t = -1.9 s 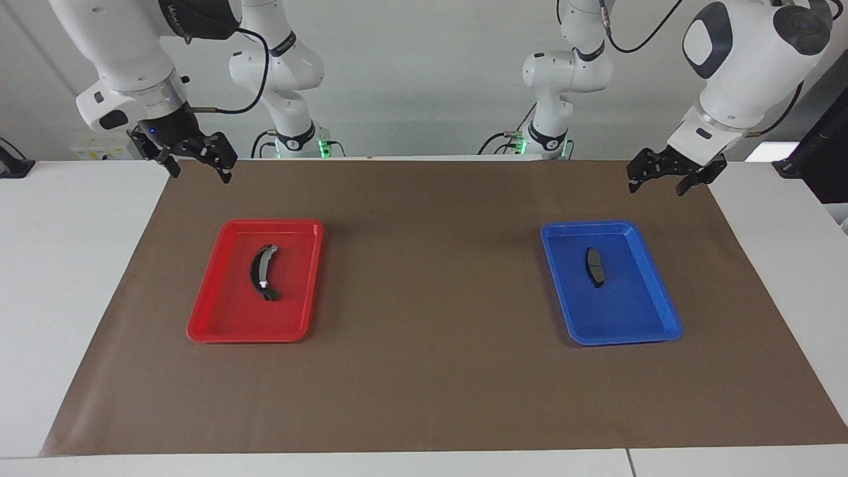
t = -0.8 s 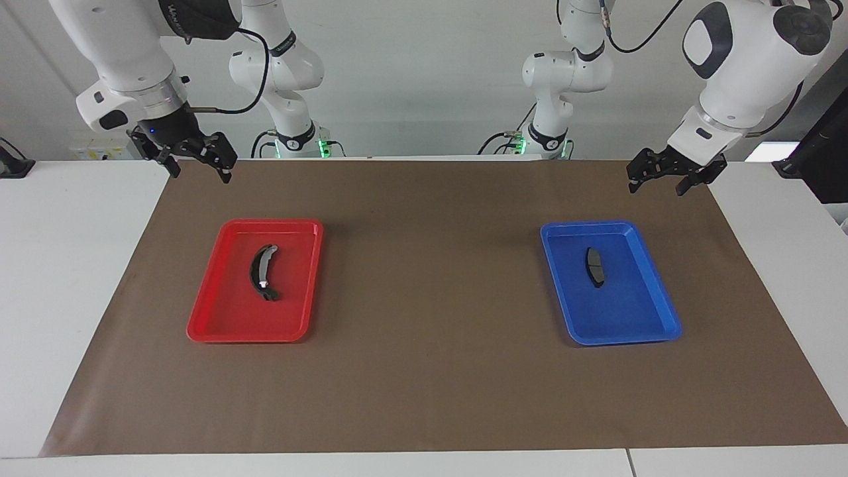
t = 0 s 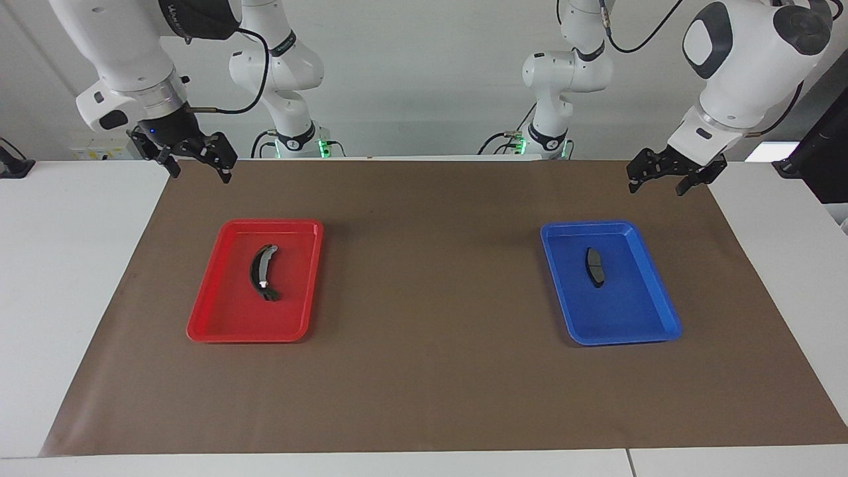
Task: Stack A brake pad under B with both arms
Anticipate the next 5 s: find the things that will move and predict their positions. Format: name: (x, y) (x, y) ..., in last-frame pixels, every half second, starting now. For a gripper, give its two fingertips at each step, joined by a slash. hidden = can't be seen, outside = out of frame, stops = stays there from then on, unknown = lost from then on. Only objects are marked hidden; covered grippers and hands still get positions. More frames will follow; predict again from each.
small flat dark brake pad: (595, 266) (595, 266) (595, 266) (595, 266) (595, 266) (595, 266) (595, 266) (595, 266) (584, 267) (547, 270) (468, 289)
robot's left gripper: (636, 188)/(680, 190) (636, 188)/(680, 190) (635, 188)/(679, 190) (626, 223)/(669, 225) (603, 250)/(641, 251) (589, 262)/(623, 264) (583, 263)/(612, 265) (583, 266)/(606, 268) (592, 265)/(607, 265) (536, 269)/(552, 269) (459, 288)/(475, 288)
robot's right gripper: (178, 174)/(225, 179) (178, 174)/(225, 179) (177, 174)/(225, 179) (178, 174)/(225, 180) (184, 186)/(230, 191) (214, 237)/(255, 237) (235, 263)/(273, 261) (240, 271)/(277, 268) (241, 273)/(275, 269) (245, 273)/(275, 269) (252, 275)/(269, 273)

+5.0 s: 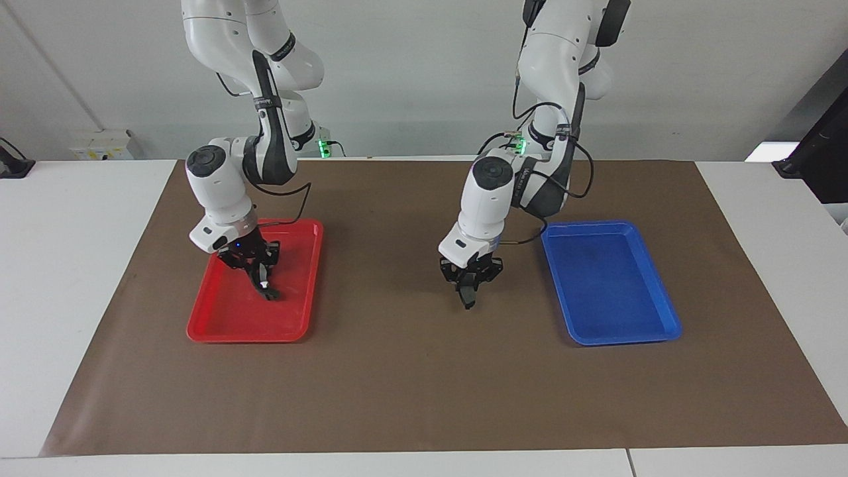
curved black and silver brake shoe: (262, 272) (257, 267) (291, 263) (355, 268) (417, 279) (440, 285) (444, 286) stops
robot's left gripper: (458, 288)/(474, 288) (437, 290)/(460, 290) (456, 285)/(492, 284) (555, 250)/(596, 251) (612, 210)/(654, 212) (623, 195)/(666, 198) (623, 186)/(665, 189) (623, 186)/(665, 189) (629, 186)/(671, 189) (637, 190)/(679, 191) (638, 191)/(680, 192)
robot's right gripper: (252, 275)/(269, 273) (246, 265)/(264, 265) (271, 259)/(289, 259) (333, 265)/(351, 265) (407, 274)/(424, 276) (426, 279)/(442, 281) (429, 283)/(445, 285) (428, 285)/(445, 286) (431, 286)/(447, 286) (432, 286)/(448, 287) (423, 284)/(458, 285)

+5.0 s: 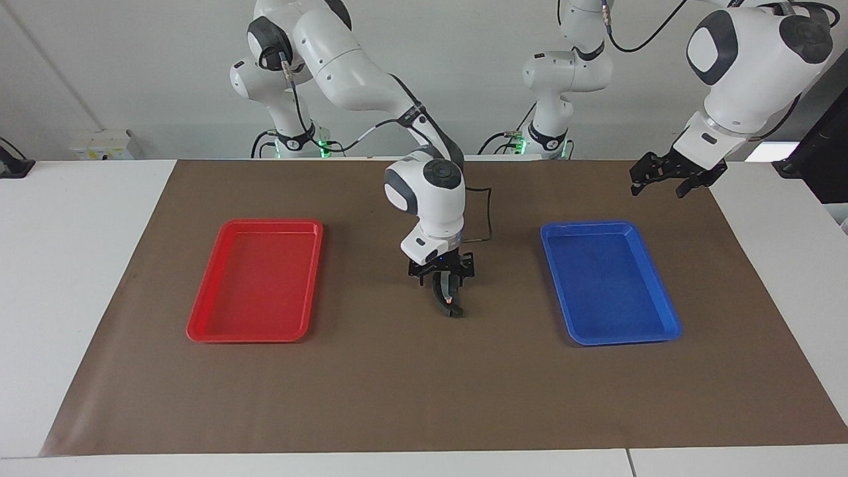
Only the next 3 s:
robot's right gripper: (423, 284)/(459, 285) (380, 277)/(419, 283) (243, 251)/(287, 261) (196, 192)/(242, 200) (178, 171)/(225, 176) stops

